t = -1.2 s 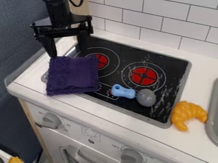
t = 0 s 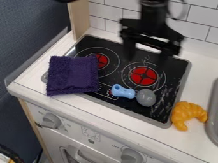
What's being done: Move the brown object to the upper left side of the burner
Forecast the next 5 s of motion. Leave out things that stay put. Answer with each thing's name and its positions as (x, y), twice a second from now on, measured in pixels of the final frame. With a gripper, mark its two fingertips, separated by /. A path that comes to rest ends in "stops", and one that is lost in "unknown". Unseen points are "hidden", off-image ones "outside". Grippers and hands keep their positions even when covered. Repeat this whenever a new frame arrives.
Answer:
golden brown toy croissant: (187, 114) (187, 114) (187, 114) (188, 116) (189, 116) (189, 108) (160, 80) (126, 52) (99, 39) (92, 44) (90, 47)
black robot gripper: (129, 60)/(161, 67) (160, 79)/(188, 97) (173, 98)/(194, 120) (177, 105)/(196, 126) (177, 106)/(193, 124) (178, 98)/(194, 115) (150, 72)/(167, 85) (117, 47)/(133, 55) (91, 35)/(106, 42) (85, 41)/(97, 47) (80, 45)/(95, 51)

